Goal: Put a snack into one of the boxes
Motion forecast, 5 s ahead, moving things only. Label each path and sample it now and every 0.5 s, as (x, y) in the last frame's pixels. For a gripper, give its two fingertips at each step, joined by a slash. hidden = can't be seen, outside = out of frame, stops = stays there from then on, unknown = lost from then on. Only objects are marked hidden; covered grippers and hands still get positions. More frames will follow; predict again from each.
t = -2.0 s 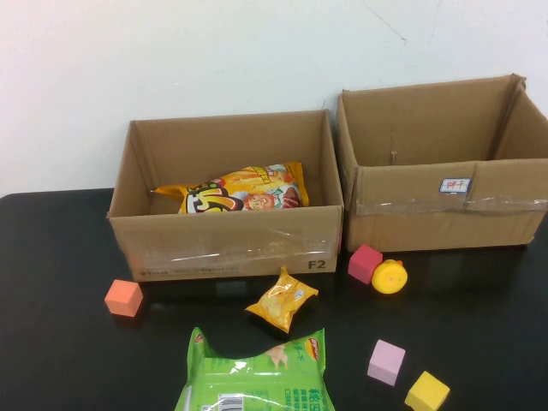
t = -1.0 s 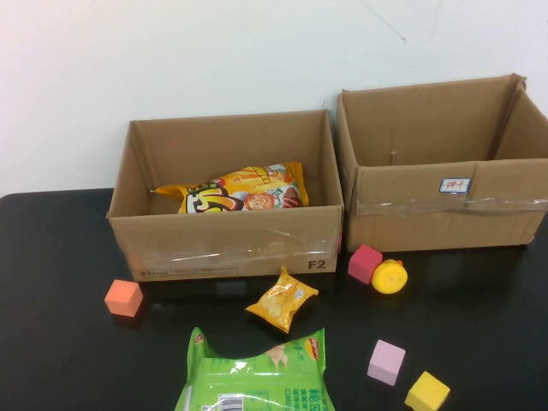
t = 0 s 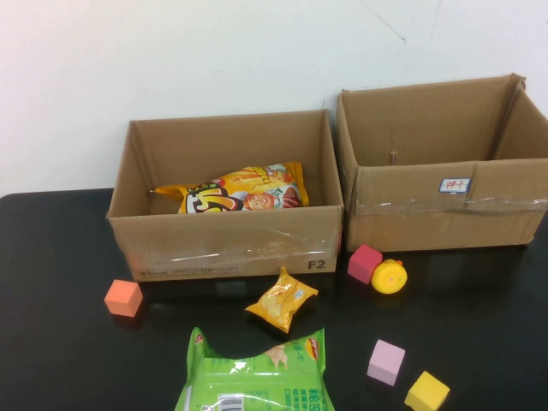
green chip bag: (255, 385) (255, 385) (255, 385) (255, 385) (255, 385) (255, 385) (255, 385) (256, 386) (262, 389) (289, 365) (330, 324)
robot's left gripper: outside outside outside outside outside (9, 369)/(9, 369) (144, 355)/(170, 357) (181, 361)/(234, 356) (197, 394)/(228, 390) (231, 379)/(240, 378) (283, 291)/(286, 291)

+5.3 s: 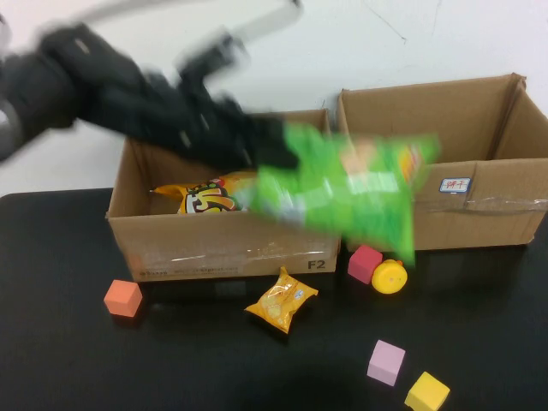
green chip bag: (341, 187) (229, 130) (208, 159) stops
small yellow snack packet: (282, 301) (282, 301) (282, 301) (282, 301) (282, 301) (282, 301) (280, 302) (271, 306) (319, 150) (380, 121) hidden
robot's left gripper: (282, 160)/(284, 160) (181, 108)/(200, 101) (126, 96)/(129, 97) (81, 168)/(82, 168) (45, 349)/(46, 350) outside outside outside outside outside (1, 348)/(2, 348)
robot's right gripper: outside outside outside (476, 327)/(485, 324) (316, 295)/(334, 297) (275, 286)/(309, 294) (274, 299)/(303, 305) (273, 313)/(283, 315) (261, 194)/(271, 194) (423, 67)/(439, 73) (419, 43)/(435, 48)

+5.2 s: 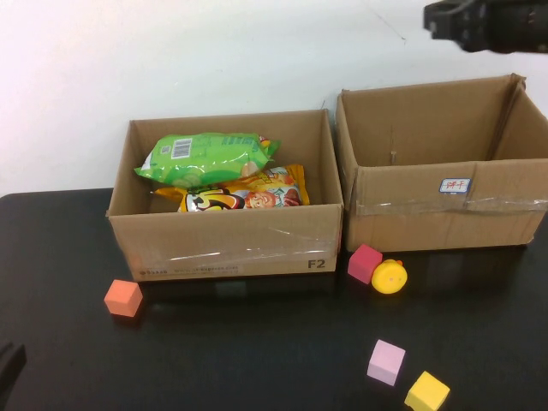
robot's left gripper: (1, 348)/(2, 348) (1, 348)/(2, 348) (1, 348)/(2, 348) (1, 348)/(2, 348) (1, 348)/(2, 348) (9, 357)/(10, 357) outside outside outside stops
robot's right gripper: (437, 16)/(439, 15) outside outside outside outside outside outside stops

